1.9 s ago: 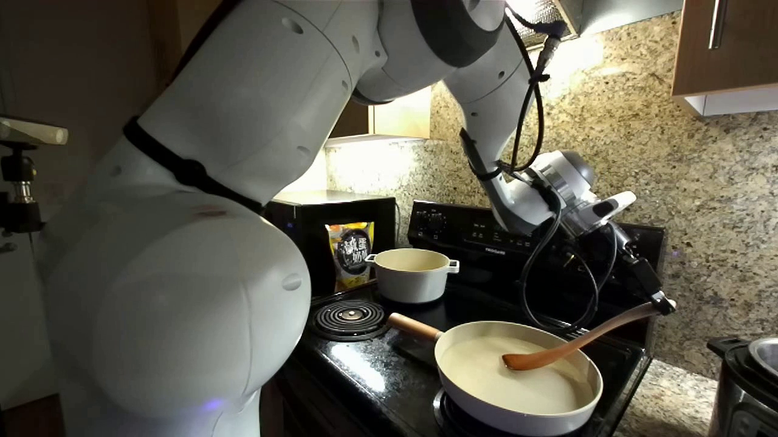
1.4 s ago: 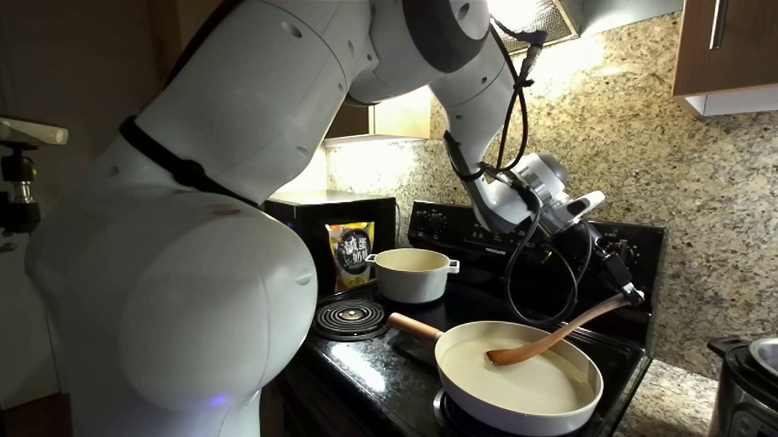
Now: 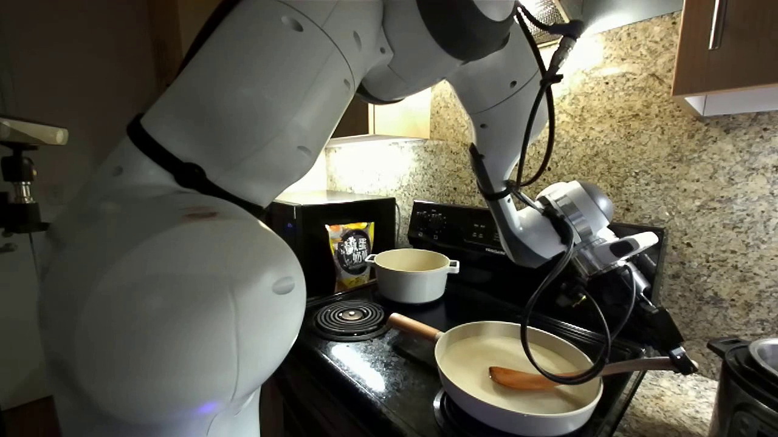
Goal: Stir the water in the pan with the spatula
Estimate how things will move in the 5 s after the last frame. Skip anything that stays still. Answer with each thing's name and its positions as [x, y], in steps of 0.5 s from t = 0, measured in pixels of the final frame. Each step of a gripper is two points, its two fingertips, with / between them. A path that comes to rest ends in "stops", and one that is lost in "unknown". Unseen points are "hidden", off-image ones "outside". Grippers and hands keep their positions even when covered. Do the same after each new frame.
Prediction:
wooden spatula: [574, 374] [595, 380] [597, 375] [589, 362] [565, 353] [558, 354] [556, 358] [548, 360] [538, 359] stops
gripper: [692, 372]/[686, 371] [721, 386]/[714, 383] [723, 370]/[717, 369] [704, 345]/[698, 344] [662, 332]/[656, 332] [658, 327]/[650, 327] [654, 329]/[645, 328] [643, 331]/[635, 330] [631, 329]/[623, 328] [622, 324]/[613, 323] [623, 324]/[613, 323]

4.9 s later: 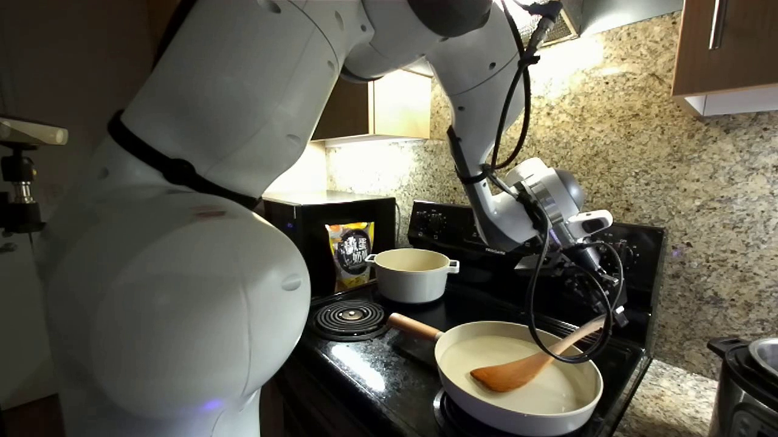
wooden spatula: [535, 361] [528, 359] [519, 357] stops
gripper: [623, 324]/[613, 323] [623, 326]/[613, 324] [606, 324]/[597, 322] [601, 329]/[593, 326] [601, 337]/[593, 334] [601, 339]/[593, 335] [603, 342]/[592, 336] [610, 345]/[587, 334] [618, 345]/[589, 333] [625, 338]/[594, 328] [619, 317]/[588, 310]

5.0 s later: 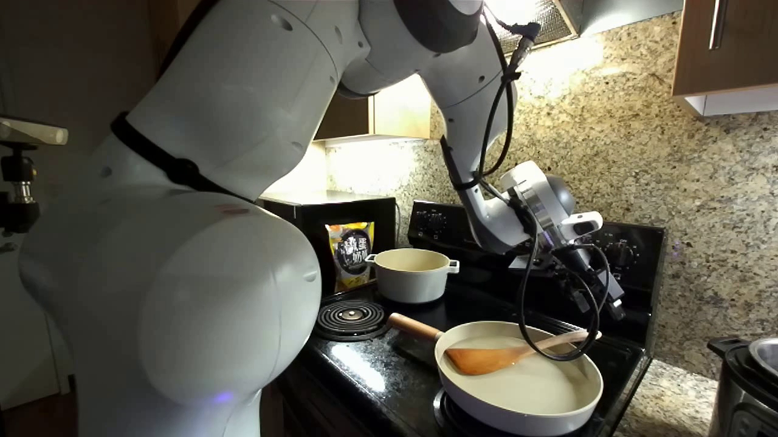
gripper: [619, 317]/[588, 310] [618, 311]/[582, 310] [615, 312]/[573, 316] [600, 314]/[557, 325] [596, 326]/[551, 338] [602, 331]/[556, 342] [600, 331]/[555, 342] [593, 325]/[548, 337] [578, 313]/[533, 327] [574, 316]/[523, 333] [576, 306]/[522, 327]

